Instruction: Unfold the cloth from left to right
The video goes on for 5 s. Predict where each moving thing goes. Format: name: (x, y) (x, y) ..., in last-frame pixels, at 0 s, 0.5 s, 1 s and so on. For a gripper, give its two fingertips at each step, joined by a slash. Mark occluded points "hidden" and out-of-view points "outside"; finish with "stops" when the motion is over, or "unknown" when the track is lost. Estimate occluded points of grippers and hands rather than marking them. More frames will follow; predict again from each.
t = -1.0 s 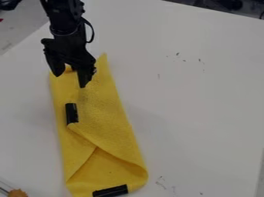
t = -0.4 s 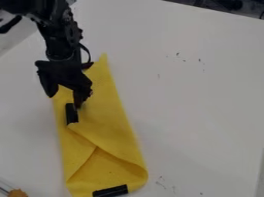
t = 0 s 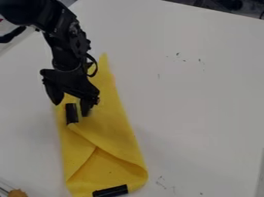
yellow cloth with black tape strips: (98, 130) (98, 130) (98, 130) (98, 125) (98, 122) (97, 122) (96, 122) (95, 121) (98, 118) (110, 112) (126, 105)
black robot gripper: (57, 104)/(85, 116) (65, 110)/(88, 118) (73, 116)/(92, 121) (81, 111)/(89, 112) (73, 97)/(92, 105) (67, 104)/(86, 112) (61, 110)/(81, 118) (65, 115)/(76, 119) (78, 105)/(85, 108) (108, 87)/(114, 90) (146, 92)/(152, 95)

